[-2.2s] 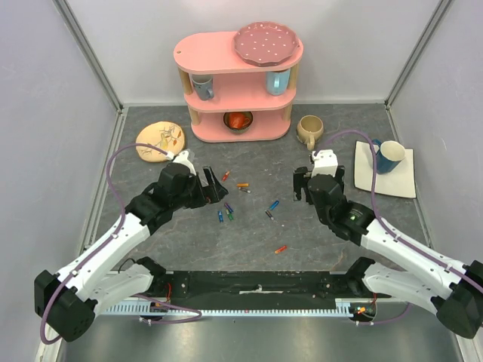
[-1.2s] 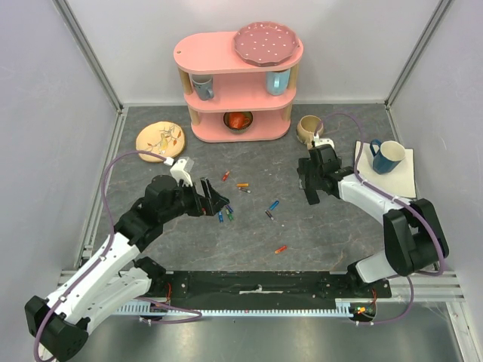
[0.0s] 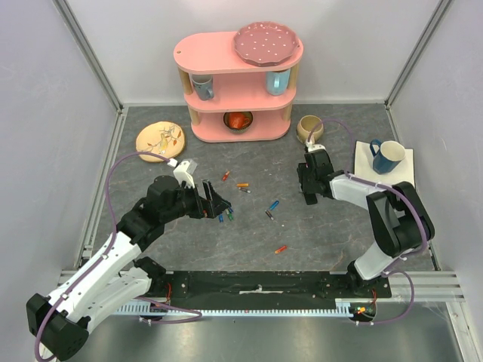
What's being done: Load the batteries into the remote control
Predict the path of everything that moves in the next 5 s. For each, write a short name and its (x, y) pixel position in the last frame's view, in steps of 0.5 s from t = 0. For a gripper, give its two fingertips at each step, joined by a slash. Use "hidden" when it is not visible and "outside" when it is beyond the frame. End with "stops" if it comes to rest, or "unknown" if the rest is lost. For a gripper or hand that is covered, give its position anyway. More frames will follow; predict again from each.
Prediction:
black remote control: (307, 186) (307, 186) (283, 199) (258, 213) (253, 223) stops
black battery cover: (310, 198) (309, 198) (283, 212) (258, 227) (251, 237) stops
robot's left gripper: (211, 203)/(229, 204) (211, 203)/(230, 204) (206, 201)/(226, 200) (182, 203)/(204, 195) (179, 205)/(199, 196) (181, 206)/(201, 197) (189, 208)/(212, 200) (229, 218)/(253, 219) (243, 218)/(266, 219) (244, 219)/(264, 220) (245, 217)/(261, 219)
robot's right gripper: (301, 188)/(313, 187) (302, 189)/(311, 189) (279, 195)/(288, 195) (247, 214)/(257, 215) (248, 224)/(258, 225) (248, 227)/(263, 228) (250, 204)/(274, 202) (289, 197)/(314, 194) (291, 199)/(317, 197) stops

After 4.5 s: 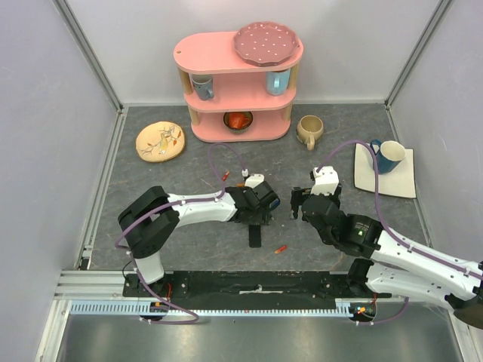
black remote control: (255, 225) (254, 225) (252, 221) (244, 203) (234, 192) (236, 189) (236, 190) (236, 191) (242, 195) (255, 192) (254, 190)
black battery cover: (255, 240) (254, 239) (252, 236) (245, 220) (238, 211) (240, 210) (240, 211) (240, 212) (248, 214) (263, 209) (264, 207)
robot's left gripper: (244, 219)/(264, 220) (245, 217)/(260, 218) (247, 217)/(257, 217) (237, 190)/(246, 189) (231, 176)/(235, 180) (234, 174)/(234, 179) (236, 176)/(236, 181) (236, 176)/(236, 181) (233, 172)/(233, 181) (222, 168)/(233, 170) (237, 182)/(250, 184)
robot's right gripper: (292, 199)/(318, 197) (293, 200)/(318, 197) (295, 200)/(320, 198) (288, 195)/(314, 193) (259, 200)/(274, 193) (245, 206)/(253, 194) (237, 210)/(242, 198) (235, 211)/(237, 203) (240, 217)/(243, 210) (258, 204)/(266, 197) (256, 204)/(265, 197)

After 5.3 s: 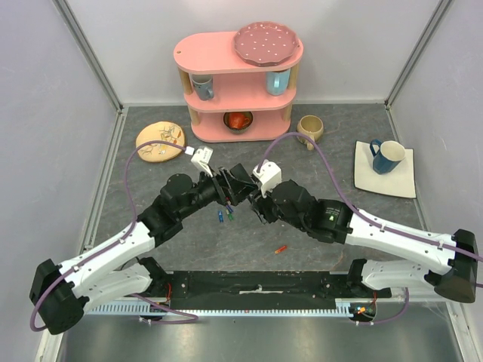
black remote control: (251, 190) (251, 189) (252, 189) (241, 183) (226, 187) stops
black battery cover: (260, 207) (260, 207) (260, 207) (252, 199) (239, 199) stops
robot's left gripper: (243, 182)/(257, 185) (249, 182)/(258, 183) (255, 182)/(256, 182) (245, 175)/(246, 175) (230, 180)/(231, 180) stops
robot's right gripper: (252, 205)/(261, 197) (251, 205)/(260, 197) (251, 204)/(261, 197) (248, 205)/(271, 190) (251, 200)/(269, 198) (242, 198)/(253, 197) (239, 200)/(251, 199) (237, 197)/(247, 197) (237, 193)/(246, 194) (236, 193)/(245, 194) (236, 192)/(242, 193)

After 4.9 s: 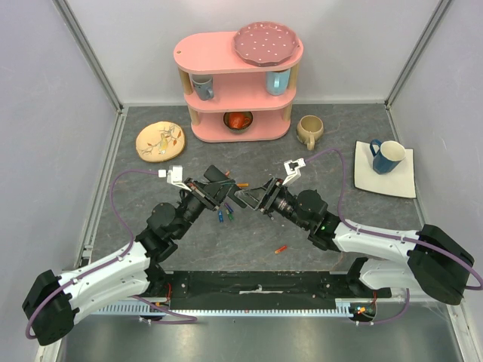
black remote control: (226, 186) (225, 186) (225, 187) (227, 187) (230, 188) (239, 193) stops
black battery cover: (239, 198) (239, 198) (239, 199) (239, 200) (242, 202) (248, 209) (249, 211) stops
robot's left gripper: (232, 179)/(233, 179) (231, 178)/(232, 179) (231, 178)/(232, 179) (232, 180)/(233, 180) (234, 181)/(234, 180) (244, 187)/(245, 187) stops
robot's right gripper: (236, 192)/(242, 193) (236, 192)/(242, 193) (235, 193)/(243, 194) (236, 190)/(248, 190) (255, 194)/(276, 183) (250, 211)/(270, 195) (244, 216)/(262, 201) (244, 218)/(259, 205) (246, 217)/(256, 208) (247, 216)/(256, 208) (253, 213)/(262, 206)

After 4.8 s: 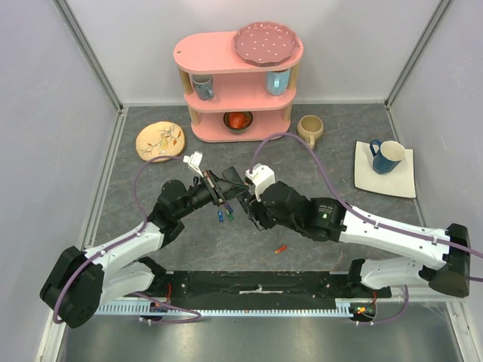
black remote control: (241, 193) (234, 202) (228, 215) (225, 228) (225, 229) (224, 225) (225, 224) (225, 227) stops
black battery cover: (251, 212) hidden hidden hidden (308, 189) hidden (308, 189) stops
robot's left gripper: (246, 186)/(247, 186) (242, 184)/(243, 184) (237, 215)/(237, 215) (233, 225)/(233, 225) (233, 226)/(233, 226) (231, 220)/(232, 220) (233, 220)/(233, 221) (232, 221)/(233, 222) stops
robot's right gripper: (249, 214)/(258, 207) (266, 206)/(276, 200) (304, 188)/(314, 187) (304, 192)/(315, 191) (299, 188)/(319, 187) (278, 213)/(296, 205) (277, 233)/(296, 224) (273, 243)/(291, 233) (270, 251)/(287, 239) (272, 253)/(289, 242) (271, 255)/(286, 245)

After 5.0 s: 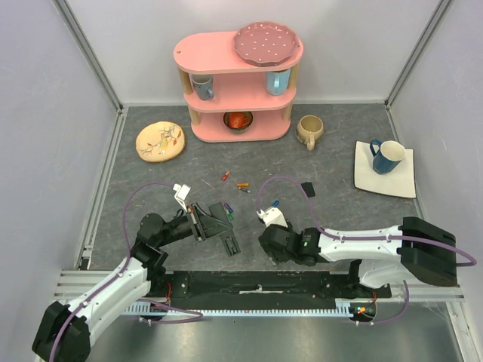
black remote control: (224, 229) (224, 229) (224, 229) (223, 225) (221, 222) (219, 221) (219, 221) (219, 222) (220, 222) (225, 223) (228, 223)
robot's left gripper: (231, 224)/(232, 225) (231, 224)/(232, 225) (231, 224)/(232, 225) (230, 221)/(230, 222) (226, 214)/(226, 214) (224, 215)/(225, 215) (224, 215)/(225, 215) (225, 216)/(226, 216) (225, 216)/(226, 216) (229, 217)/(229, 217) (235, 217)/(235, 217)
robot's right gripper: (271, 255)/(286, 244) (270, 253)/(284, 244) (273, 252)/(283, 246) (272, 232)/(283, 230) (282, 205)/(291, 212) (293, 207)/(300, 216) (297, 209)/(304, 218) (294, 207)/(303, 216) (289, 204)/(303, 216) (287, 191)/(307, 190) (291, 207)/(306, 200)

